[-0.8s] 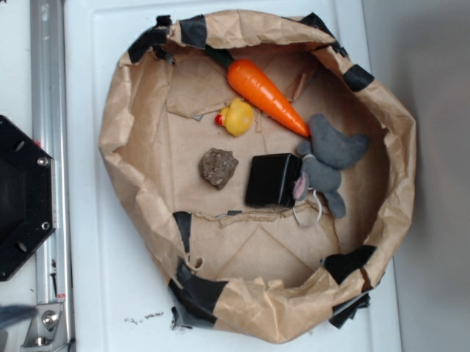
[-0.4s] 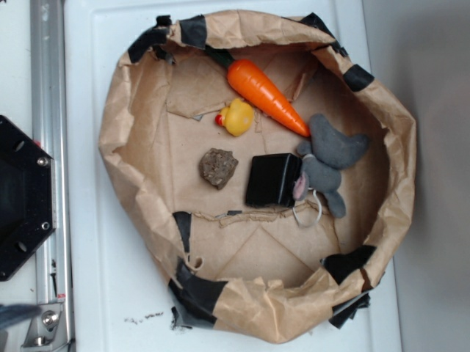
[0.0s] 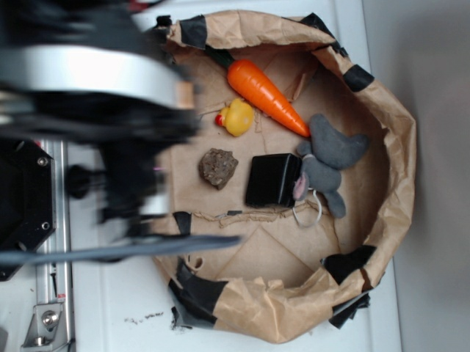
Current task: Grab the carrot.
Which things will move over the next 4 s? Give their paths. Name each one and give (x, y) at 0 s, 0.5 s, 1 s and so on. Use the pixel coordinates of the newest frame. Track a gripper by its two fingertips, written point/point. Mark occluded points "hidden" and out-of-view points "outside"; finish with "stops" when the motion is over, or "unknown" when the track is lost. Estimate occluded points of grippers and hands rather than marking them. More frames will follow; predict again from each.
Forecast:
orange toy carrot: (261, 92) (261, 92) (261, 92) hidden hidden (258, 92) (264, 94) (265, 96) (250, 113)
yellow rubber duck: (236, 117) hidden hidden hidden (238, 117) (231, 131) (223, 127) (218, 122) (212, 124)
brown rock: (218, 168) (201, 155) (191, 147) hidden (189, 144) (188, 143) (186, 142) (184, 140) (178, 139)
black box: (272, 180) (276, 178) (280, 178) stops
robot's right gripper: (151, 102)/(147, 194) (256, 107)/(239, 174) (280, 76)/(252, 132) (281, 83)/(259, 129) (270, 76)/(247, 131) (269, 56)/(246, 122) (280, 58)/(261, 117) (277, 71)/(259, 115) (267, 83)/(248, 124)

